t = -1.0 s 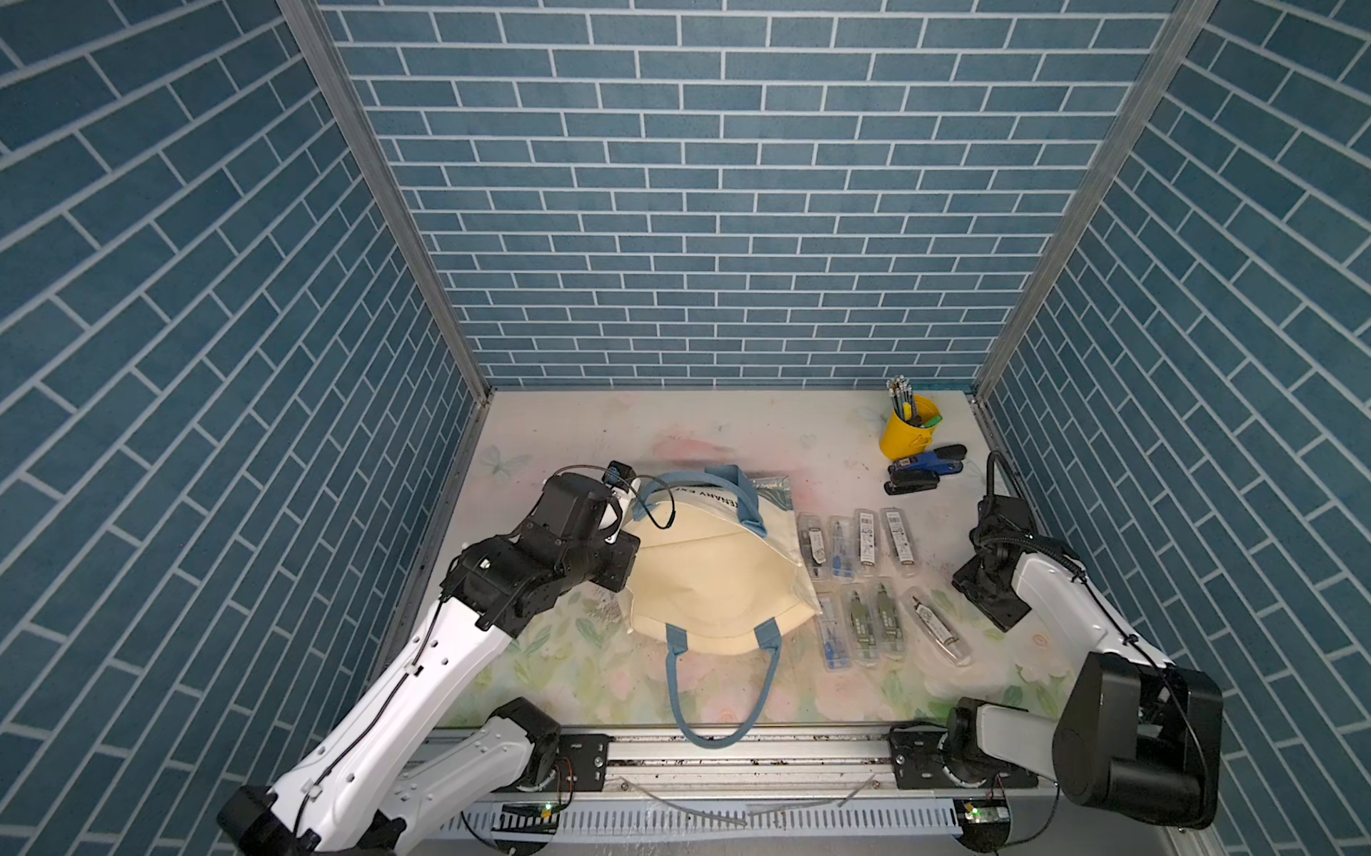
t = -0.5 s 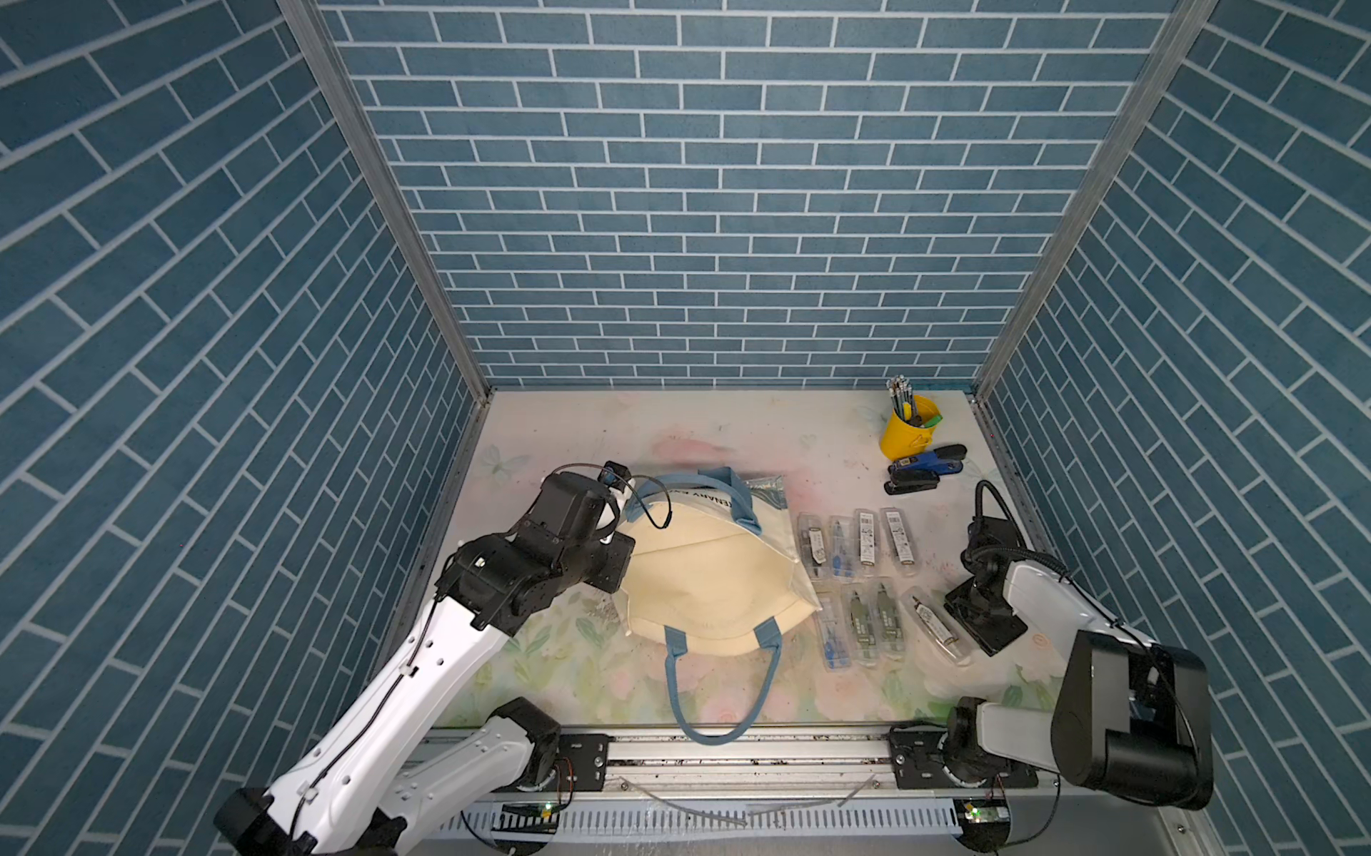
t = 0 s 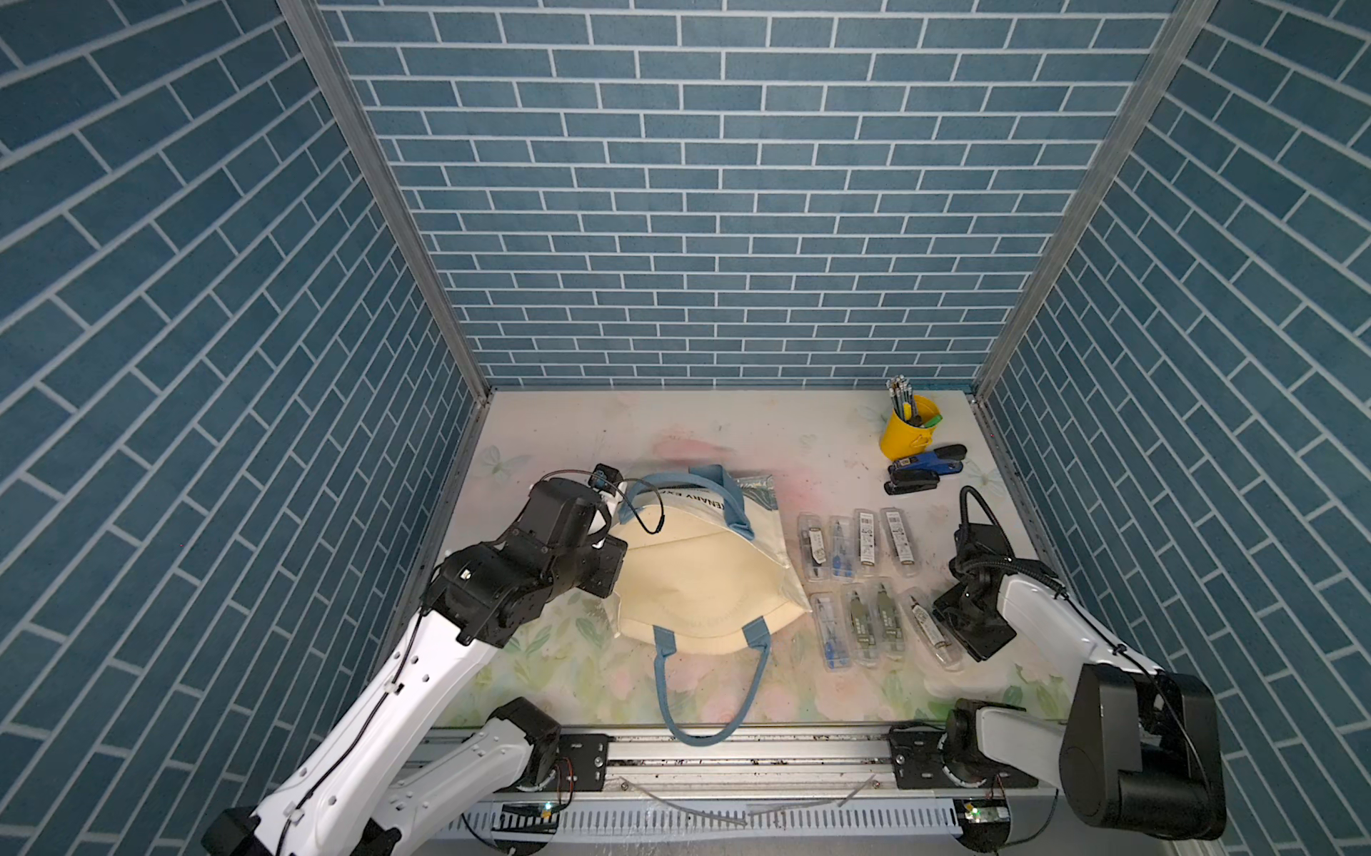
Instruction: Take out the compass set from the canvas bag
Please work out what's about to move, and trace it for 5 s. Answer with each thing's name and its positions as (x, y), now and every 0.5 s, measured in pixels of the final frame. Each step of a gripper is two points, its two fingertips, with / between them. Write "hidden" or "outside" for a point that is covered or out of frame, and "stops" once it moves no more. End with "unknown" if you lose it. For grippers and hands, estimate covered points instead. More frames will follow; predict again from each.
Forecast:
cream canvas bag with blue handles: (703, 567) (703, 567) (711, 567) (723, 567) (712, 559) (700, 518) (682, 482) (680, 477) (683, 477) (691, 487) (697, 497)
left gripper: (621, 578)/(615, 591) (621, 578)/(615, 591) (628, 569)/(624, 583) (638, 557)/(635, 572) (634, 558)/(632, 573) (647, 549)/(641, 563) (650, 481)/(646, 498) (654, 424)/(649, 441) (655, 426)/(649, 441) (647, 453)/(642, 465) (637, 479)/(635, 490)
right gripper: (940, 621)/(966, 651) (932, 616)/(956, 644) (879, 603)/(895, 625) (810, 587)/(815, 601) (775, 572)/(778, 587) (759, 489)/(761, 500) (749, 472)/(754, 483) (747, 469)/(753, 480) (756, 457)/(762, 467) (773, 465)/(780, 479) (786, 475)/(795, 492)

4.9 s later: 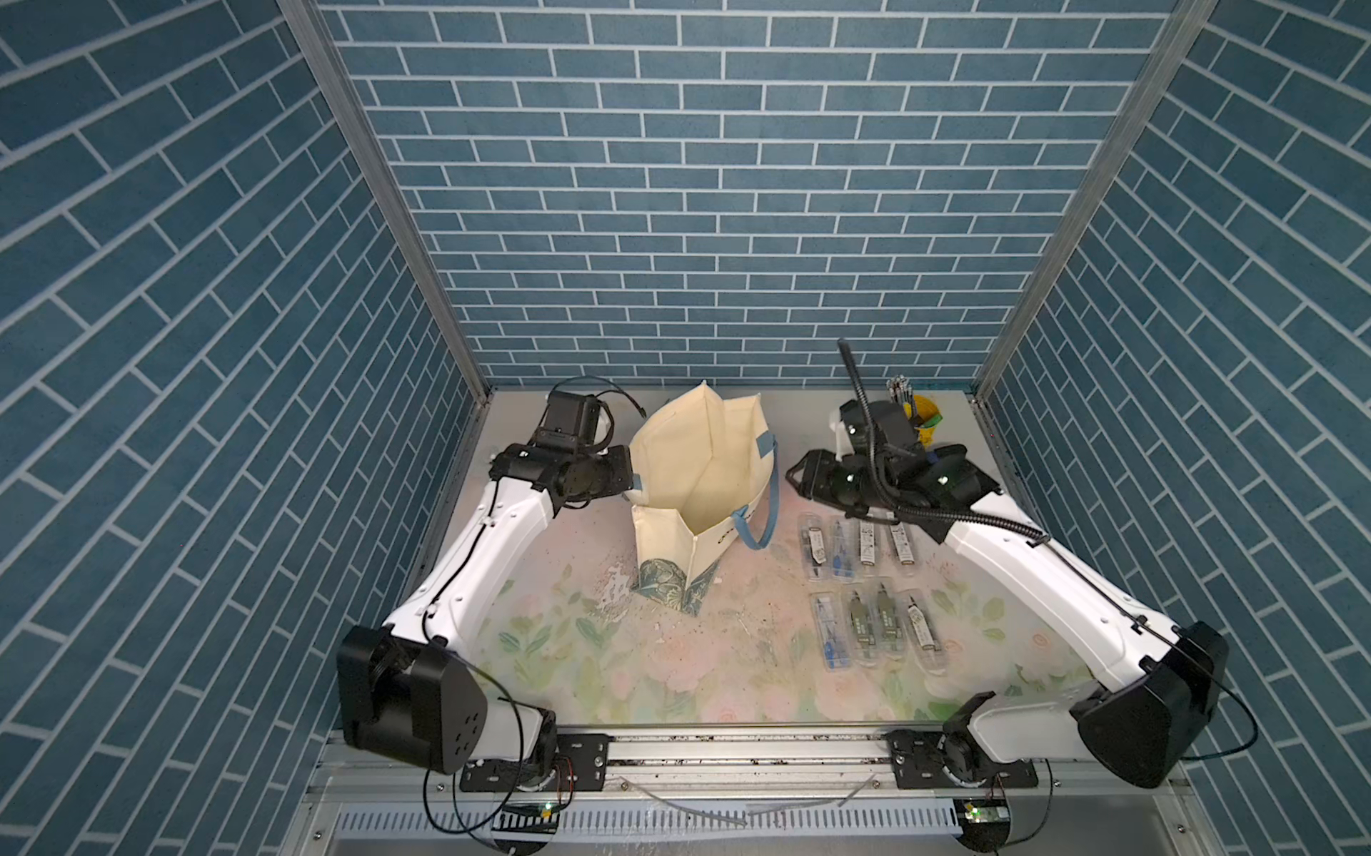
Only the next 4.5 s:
left gripper: (638, 477)/(636, 488) (628, 488)/(626, 499) (627, 488)/(624, 499) (637, 490)/(634, 502) (660, 496)/(655, 509) (636, 462)/(634, 492) (585, 524)/(585, 548) (589, 514)/(589, 537) stops
right gripper: (788, 473)/(797, 490) (768, 483)/(776, 499) (751, 471)/(757, 485) (756, 463)/(761, 477) (775, 469)/(780, 481) (810, 426)/(814, 447) (872, 516)/(878, 541) (913, 516)/(915, 539) stops

